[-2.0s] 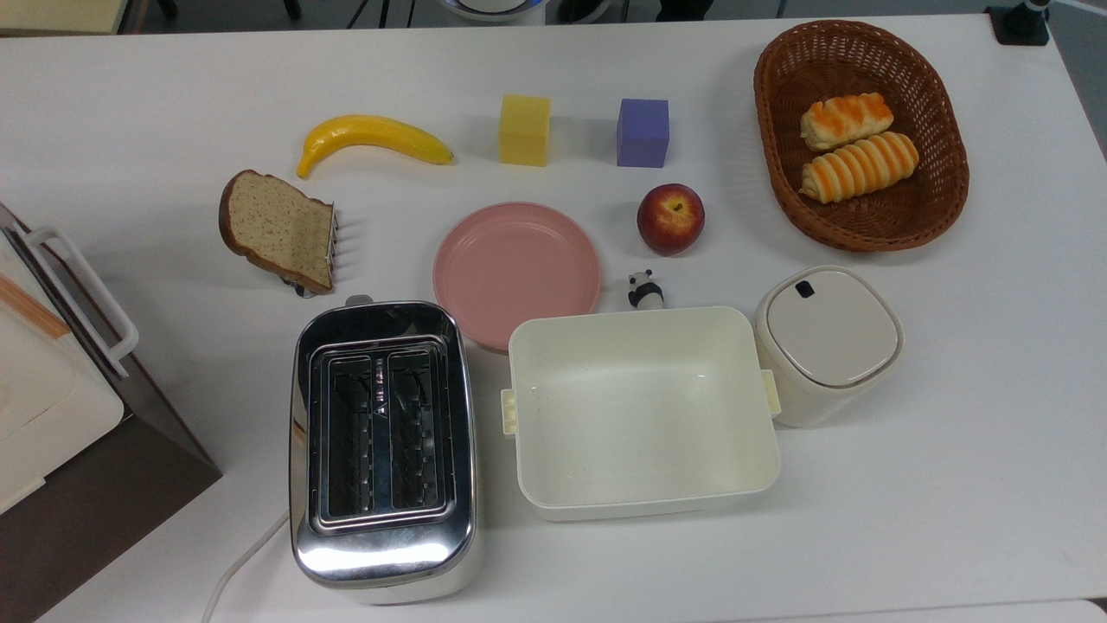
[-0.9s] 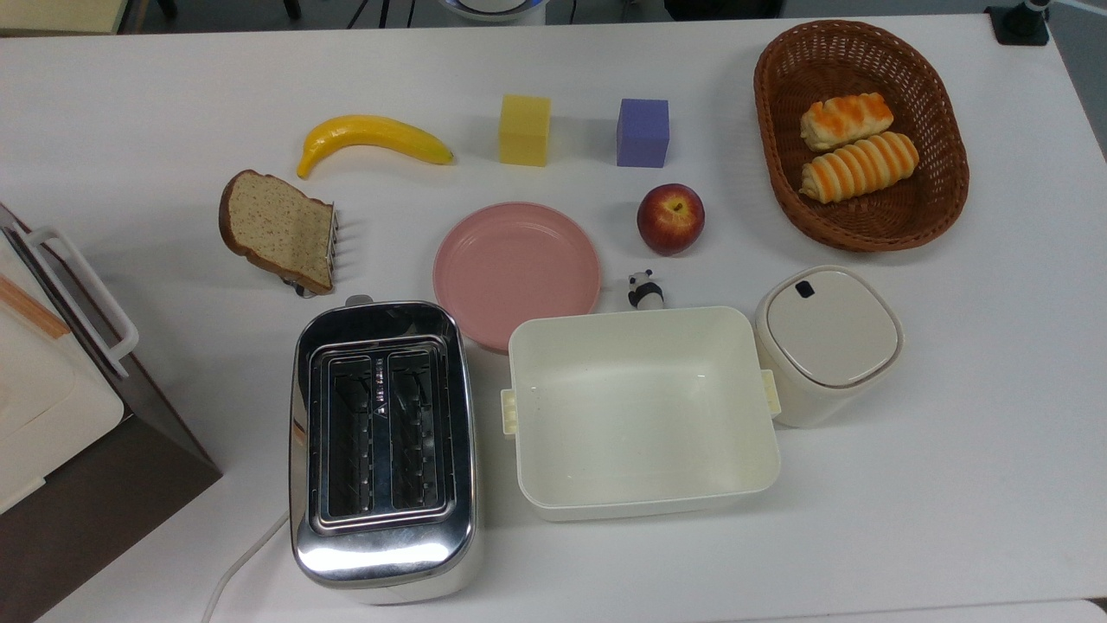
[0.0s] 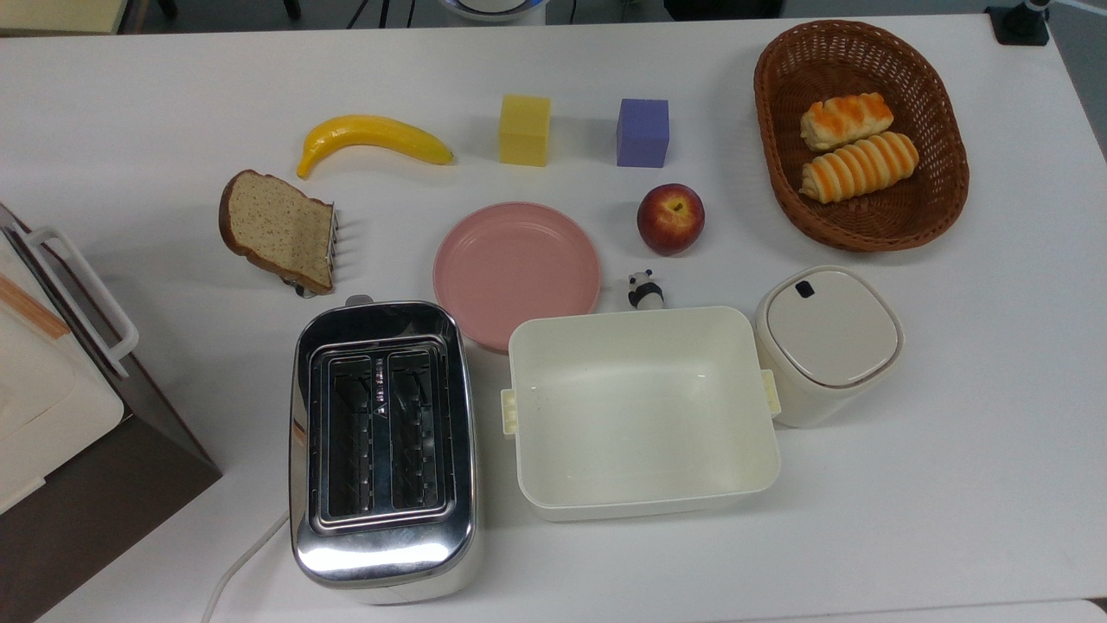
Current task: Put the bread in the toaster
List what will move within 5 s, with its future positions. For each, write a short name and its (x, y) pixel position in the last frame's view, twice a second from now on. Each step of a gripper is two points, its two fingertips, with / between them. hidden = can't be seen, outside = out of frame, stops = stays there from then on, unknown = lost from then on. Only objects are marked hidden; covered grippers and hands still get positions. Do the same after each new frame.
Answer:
gripper: outside (325, 2)/(430, 3) (319, 1)/(425, 2) (240, 0)/(348, 6) (184, 63)/(287, 73) (149, 81)/(247, 94) (156, 115)/(250, 128) (164, 151)/(253, 163) (188, 179)/(270, 189) (185, 194)/(266, 204) (210, 200)/(252, 206)

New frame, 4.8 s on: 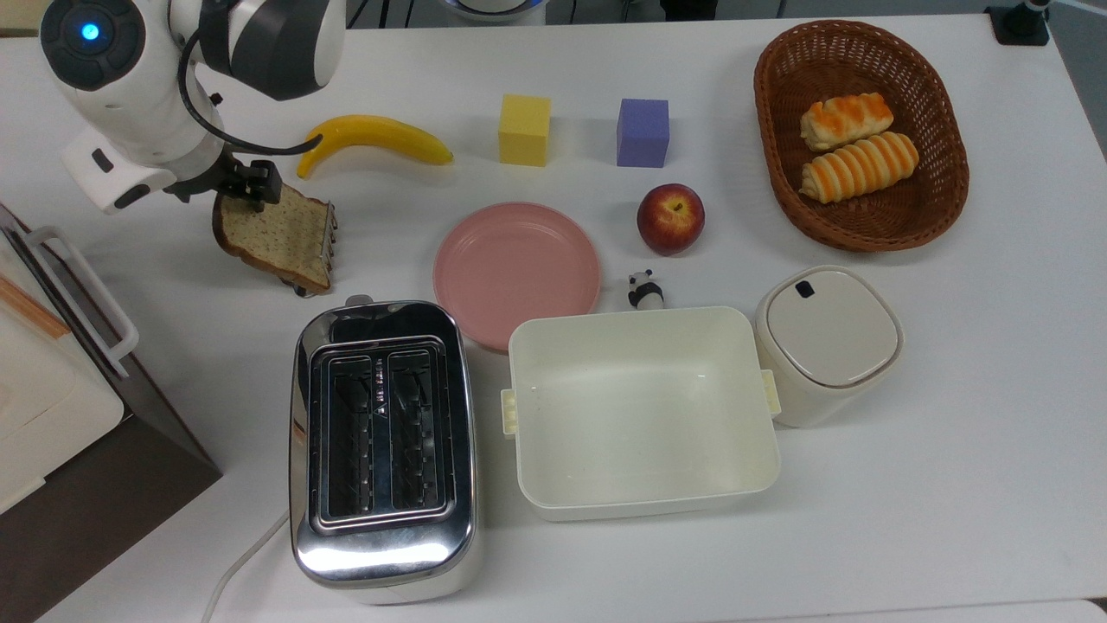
slice of bread: (273, 232) (278, 235) (273, 241) (289, 243) (300, 228) (280, 204) (275, 205) (342, 268) (346, 284) (342, 319) (381, 351)
metal wire toast rack: (304, 249) (309, 246) (296, 250) (309, 260) (330, 268) stops
gripper: (191, 196)/(263, 205) (232, 205)/(243, 206) (236, 204)/(244, 205) (260, 204)/(269, 204) (261, 164)/(271, 165) (243, 150)/(253, 150) (230, 131)/(241, 132) (302, 206)/(314, 206) (301, 216)/(313, 215) (295, 251)/(307, 251) (327, 287)/(339, 287)

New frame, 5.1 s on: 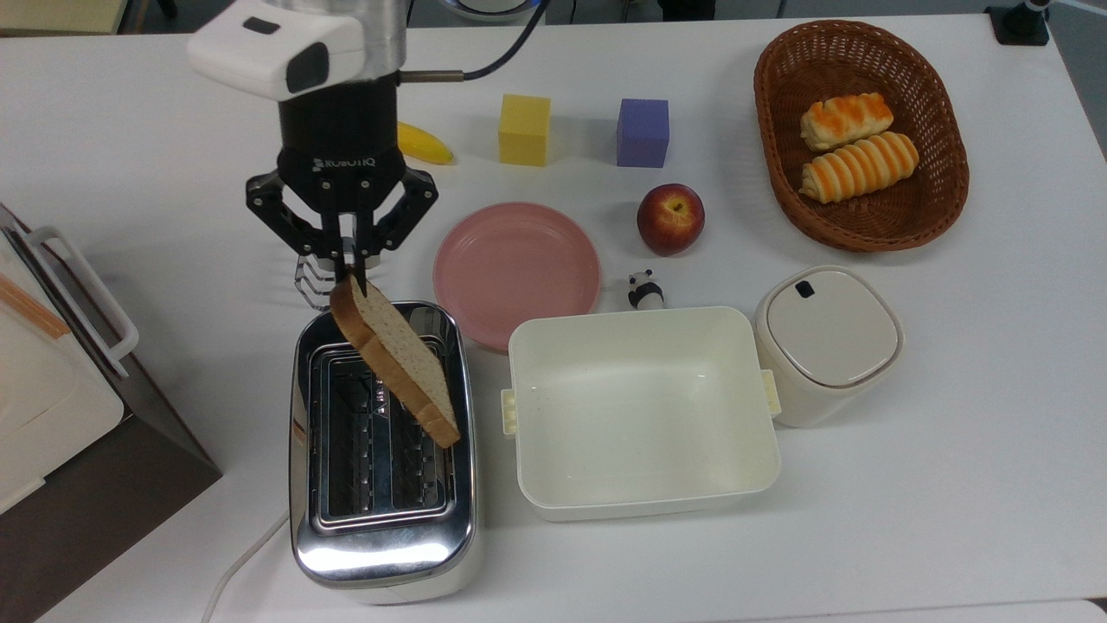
slice of bread: (396, 360) (392, 367) (373, 376) (367, 380) (375, 388) (380, 393) (376, 405) (391, 421) (398, 427) stops
gripper: (342, 294)/(354, 293) (342, 301)/(354, 300) (325, 312)/(337, 311) (319, 314)/(331, 313) (329, 327)/(341, 327) (333, 328)/(344, 327) (321, 329)/(359, 326) (291, 322)/(378, 319) (268, 290)/(387, 291) (292, 140)/(412, 143) (288, 90)/(402, 95)

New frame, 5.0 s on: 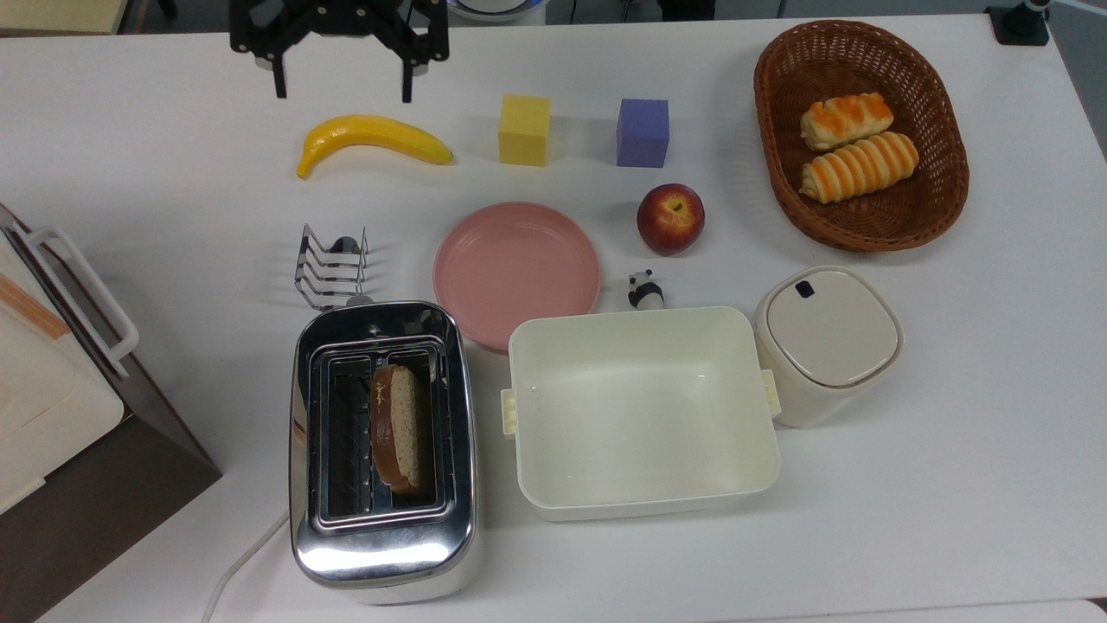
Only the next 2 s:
gripper: (287, 90)/(401, 94) (266, 26)/(377, 35) outside outside outside/(429, 2)

